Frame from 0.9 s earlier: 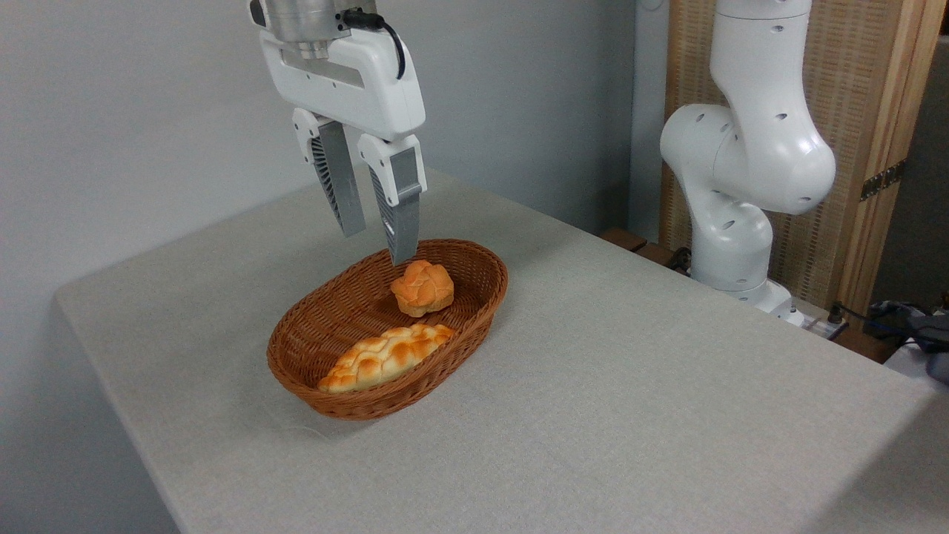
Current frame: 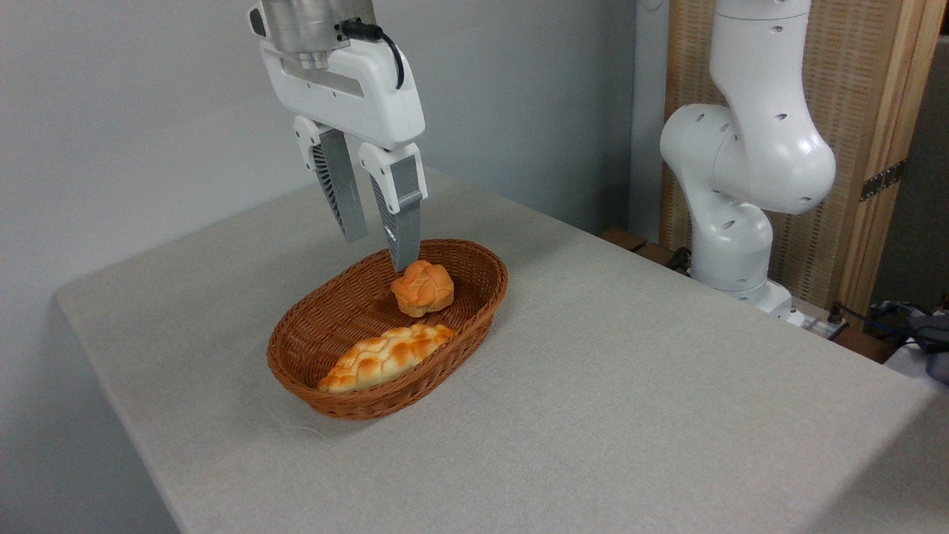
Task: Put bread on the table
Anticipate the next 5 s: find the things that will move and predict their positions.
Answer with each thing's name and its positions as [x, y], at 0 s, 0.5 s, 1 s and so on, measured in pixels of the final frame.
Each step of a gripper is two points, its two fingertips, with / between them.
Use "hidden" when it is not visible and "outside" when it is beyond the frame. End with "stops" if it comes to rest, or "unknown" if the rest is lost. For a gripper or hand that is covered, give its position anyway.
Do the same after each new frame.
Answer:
robot gripper: [354, 240]/[403, 268] [356, 240]/[403, 270] [356, 240]/[403, 270] [362, 244]/[405, 274] [374, 263]/[407, 292] [380, 291]/[409, 321] [384, 312]/[412, 343] [388, 320]/[415, 351] [392, 328]/[418, 359] stops

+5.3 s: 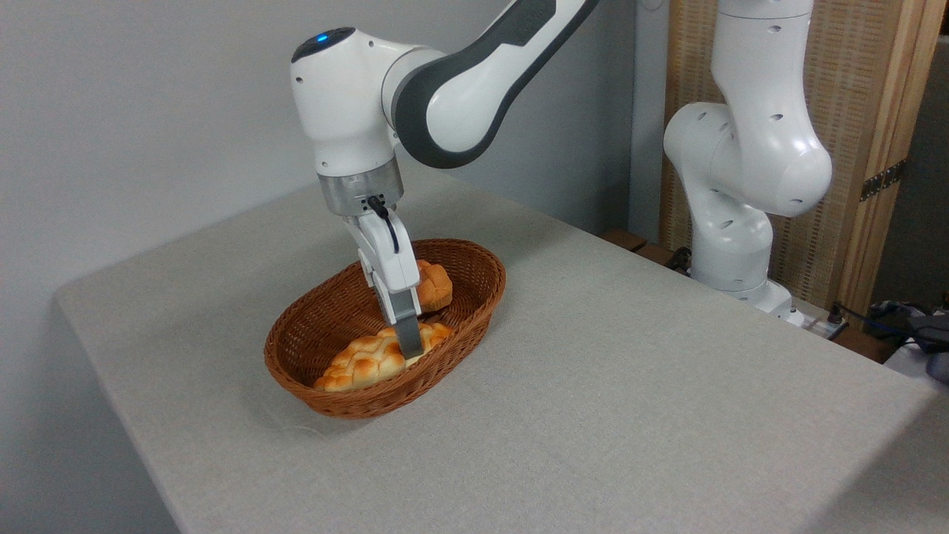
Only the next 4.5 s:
long braided bread: [383, 359] [378, 327] [372, 331] [384, 377] [400, 432] [438, 468] stops
robot gripper: [394, 335]/[412, 356] [386, 301]/[404, 322] [378, 302]/[403, 324] [390, 343]/[420, 366] [408, 392]/[440, 415] [399, 395]/[449, 432] [373, 332]/[426, 367] [353, 245]/[405, 273] stops

